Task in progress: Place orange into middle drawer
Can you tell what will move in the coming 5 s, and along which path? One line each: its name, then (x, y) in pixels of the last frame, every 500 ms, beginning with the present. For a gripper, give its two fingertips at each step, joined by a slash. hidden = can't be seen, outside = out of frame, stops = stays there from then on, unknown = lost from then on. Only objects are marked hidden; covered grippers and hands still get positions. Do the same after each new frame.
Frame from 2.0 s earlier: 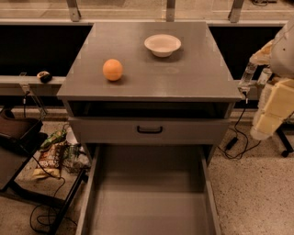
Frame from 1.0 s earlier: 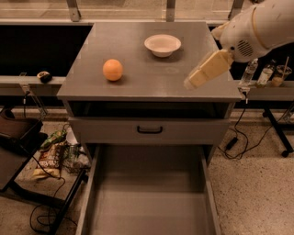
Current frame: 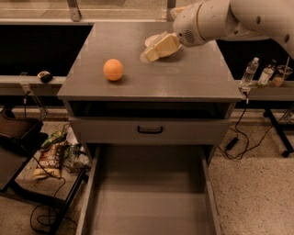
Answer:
orange: (113, 70) (113, 70) (113, 70) (113, 70) (113, 70) (113, 70) (112, 70) (105, 71) (106, 71) (107, 45) (110, 25)
robot gripper with yellow fingers: (143, 59)/(171, 12) (136, 65)/(161, 20) (123, 74)/(145, 32) (114, 79)/(137, 38) (109, 83)/(131, 44) (104, 84)/(124, 52) (98, 76)/(109, 57) (91, 73)/(100, 58) (92, 72)/(100, 58) (92, 46)/(100, 31) (90, 24)/(100, 11)

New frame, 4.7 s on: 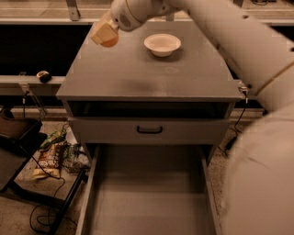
orange: (107, 36) (112, 19) (96, 35) (127, 99) (154, 155) (156, 156) (160, 162) (162, 171) (162, 180) (161, 191) (161, 198)
robot gripper with yellow fingers: (91, 38)/(100, 22) (89, 17)/(100, 6) (72, 40)/(90, 17) (107, 102)/(125, 82) (139, 156)/(154, 141) (141, 158)/(156, 143) (146, 162)/(159, 149) (150, 171)/(161, 159) (151, 181)/(161, 169) (151, 190)/(160, 180) (151, 197)/(161, 187)

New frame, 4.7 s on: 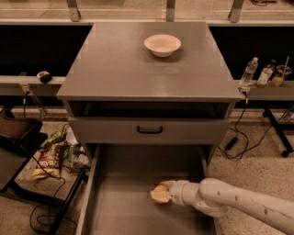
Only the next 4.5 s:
orange: (161, 194) (161, 200) (161, 201) (161, 201) (162, 205) (163, 211) (166, 223) (171, 232) (177, 232) (183, 233)
robot gripper with yellow fingers: (151, 193)/(160, 183) (151, 198)/(161, 188) (151, 200)/(161, 190) (150, 201)/(161, 190) (148, 204)/(165, 188) (146, 208)/(170, 185) (146, 207)/(173, 182) (147, 206)/(176, 178) (153, 199)/(183, 165) (162, 188)/(191, 148)

